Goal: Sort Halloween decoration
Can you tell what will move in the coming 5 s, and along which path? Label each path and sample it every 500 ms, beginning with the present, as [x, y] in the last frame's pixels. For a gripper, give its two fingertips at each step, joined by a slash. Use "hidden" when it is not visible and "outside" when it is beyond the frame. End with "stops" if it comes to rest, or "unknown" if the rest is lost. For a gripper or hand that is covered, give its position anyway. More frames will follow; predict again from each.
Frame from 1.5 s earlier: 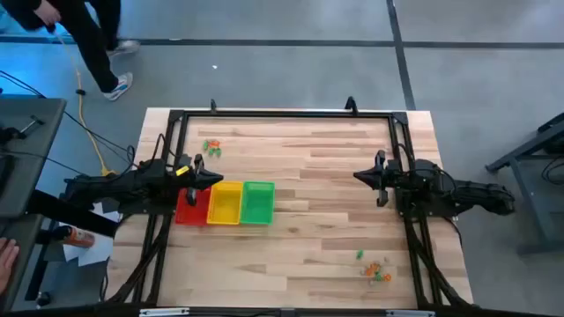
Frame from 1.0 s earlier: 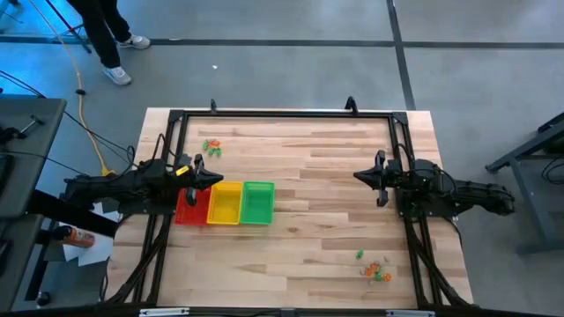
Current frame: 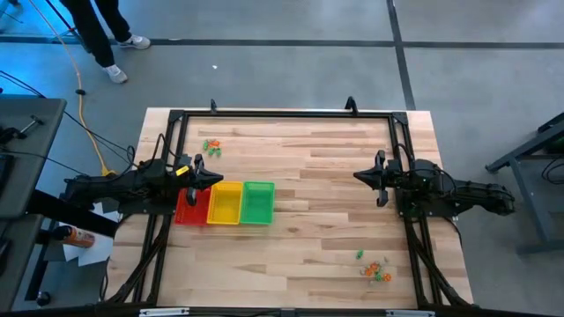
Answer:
robot's right gripper: [353, 175]/[353, 175] [353, 175]/[353, 175] [377, 145]/[377, 145] [366, 170]/[363, 162] [375, 227]/[367, 215] [367, 261]/[360, 248] [363, 263]/[356, 252] [361, 259]/[354, 248] [367, 255]/[360, 244] [364, 256]/[360, 250] [361, 244]/[360, 243]

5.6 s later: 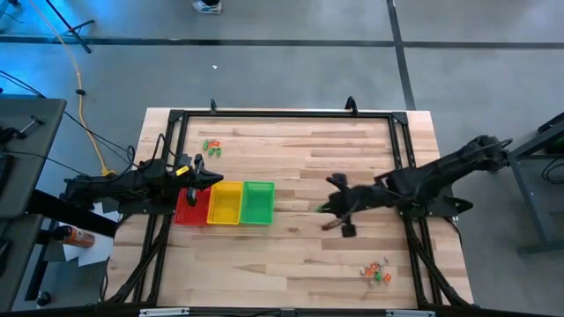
small green toy: [319, 210] [284, 195] [270, 189] hidden hidden hidden hidden [229, 211] stops
robot's left gripper: [223, 179]/[223, 179] [223, 179]/[223, 179] [223, 178]/[223, 179] [213, 159]/[213, 159] [200, 146]/[199, 147] [196, 142]/[196, 144] [195, 141]/[195, 143] [187, 136]/[186, 138] [192, 139]/[191, 141] [216, 147]/[216, 149] [240, 161]/[240, 163]
robot's right gripper: [317, 210]/[317, 210] [274, 191]/[274, 191] [269, 191]/[269, 191] [268, 191]/[268, 191] [228, 199]/[228, 199] [222, 201]/[222, 201] [227, 205]/[227, 199] [227, 197]/[226, 186] [273, 175]/[273, 166] [299, 183]/[299, 176] [297, 171]/[298, 164]

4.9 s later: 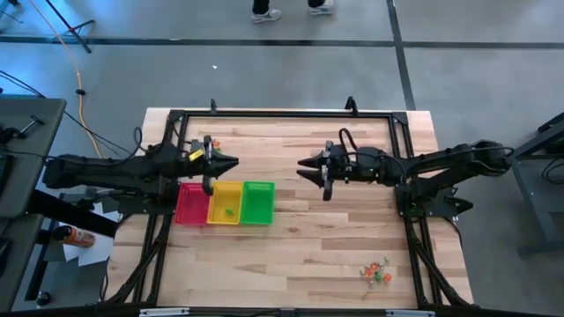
small green toy: hidden hidden hidden [218, 152] [218, 152] [218, 152] [221, 156] hidden [248, 141] [252, 148] [257, 156]
robot's left gripper: [239, 161]/[239, 163] [240, 161]/[240, 163] [225, 143]/[229, 148] [211, 145]/[219, 149] [213, 152]/[221, 154] [216, 154]/[223, 155] [221, 156]/[222, 156] [232, 137]/[232, 137] [248, 146]/[248, 146] [261, 166]/[261, 166] [261, 166]/[261, 166]

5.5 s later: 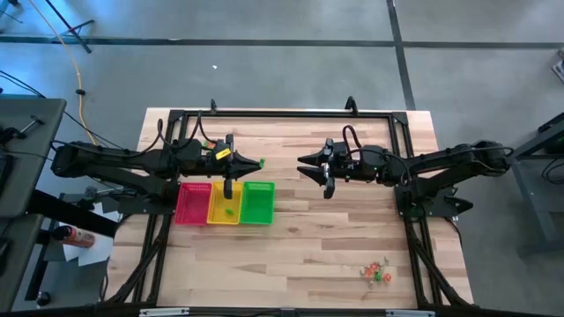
small green toy: [262, 163] [235, 182] hidden hidden [221, 210] stops
robot's left gripper: [261, 166]/[261, 166] [230, 186]/[230, 186] [219, 198]/[219, 198] [218, 199]/[221, 202] [233, 177]/[237, 182] [252, 149]/[253, 158] [261, 155]/[262, 164] stops
robot's right gripper: [297, 168]/[298, 160] [297, 170]/[297, 163] [297, 170]/[298, 162] [297, 169]/[298, 162] [297, 166]/[298, 159] [297, 167]/[297, 159] [296, 167]/[297, 159] [296, 166]/[297, 159] [301, 197]/[301, 191] [351, 268]/[355, 264] [374, 287]/[382, 284]

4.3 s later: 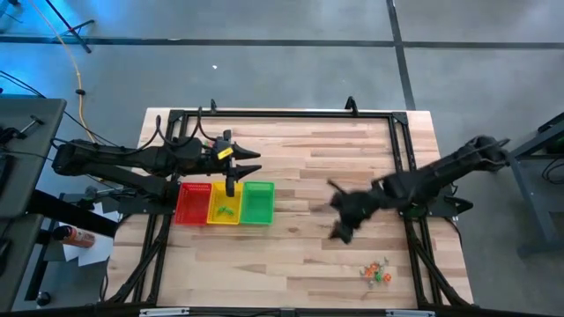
small green toy: [378, 276] hidden hidden hidden hidden hidden hidden hidden [278, 159] [269, 169] [259, 178]
robot's left gripper: [260, 156]/[261, 166] [260, 157]/[261, 166] [260, 157]/[261, 166] [260, 157]/[261, 166] [260, 157]/[261, 166] [260, 155]/[261, 165] [259, 153]/[261, 163] [256, 151]/[257, 160] [256, 151]/[257, 161] [256, 150]/[257, 159] [246, 138]/[246, 148]
robot's right gripper: [331, 243]/[334, 238] [372, 287]/[380, 284] [376, 281]/[384, 278] [376, 277]/[384, 274] [374, 278]/[382, 276] [379, 278]/[379, 277] [355, 263]/[355, 263] [288, 187]/[288, 187] [279, 158]/[279, 157] [279, 158]/[279, 158] [254, 182]/[254, 182]

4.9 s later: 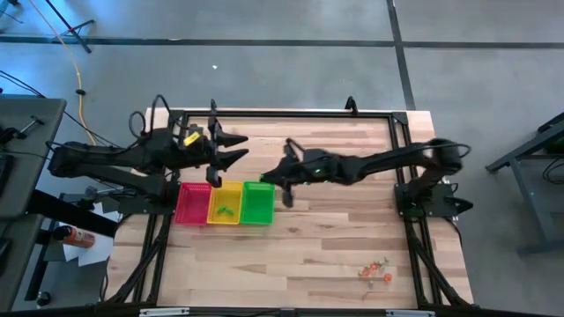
small green toy: [262, 177] [249, 182] [236, 188] [223, 193] stops
robot's left gripper: [248, 139]/[248, 149] [245, 137]/[246, 148] [245, 137]/[245, 148] [245, 137]/[245, 148] [245, 137]/[245, 147] [245, 137]/[245, 147] [250, 141]/[251, 151] [260, 152]/[261, 162] [260, 152]/[261, 162] [240, 145]/[246, 150] [202, 149]/[209, 152]
robot's right gripper: [259, 179]/[259, 179] [233, 193]/[233, 192] [229, 197]/[229, 194] [229, 200]/[231, 192] [238, 193]/[239, 181] [279, 193]/[280, 181] [284, 175]/[283, 160] stops

